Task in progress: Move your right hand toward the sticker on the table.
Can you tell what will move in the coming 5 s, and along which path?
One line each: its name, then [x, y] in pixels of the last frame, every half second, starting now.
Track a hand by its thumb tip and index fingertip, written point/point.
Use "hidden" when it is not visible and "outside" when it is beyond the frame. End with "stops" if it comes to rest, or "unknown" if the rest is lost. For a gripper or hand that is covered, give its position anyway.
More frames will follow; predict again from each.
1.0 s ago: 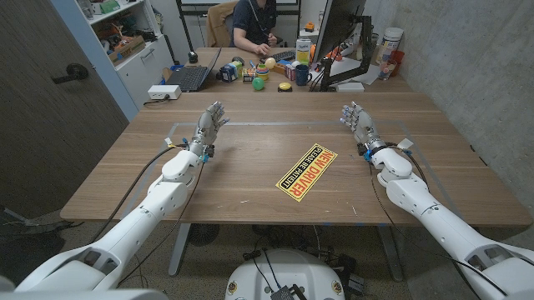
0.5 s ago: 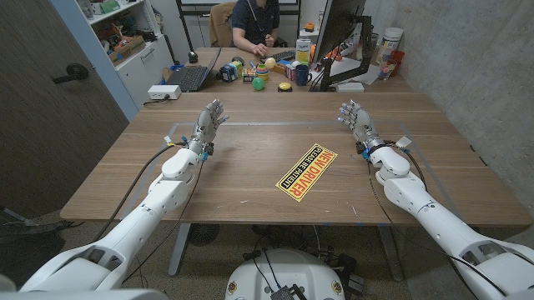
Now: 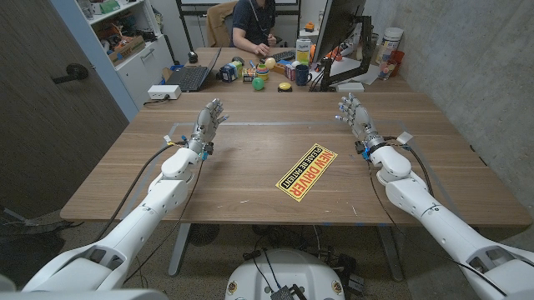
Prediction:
right robot hand: [335, 117]/[339, 103] [331, 113]/[332, 98] [331, 107]/[330, 91] [315, 106]/[322, 92] [304, 124]/[312, 100] [294, 140]/[300, 115] [289, 152]/[293, 127] [285, 163]/[287, 137] [286, 167]/[287, 143] [288, 169]/[288, 149] [287, 170]/[288, 149]

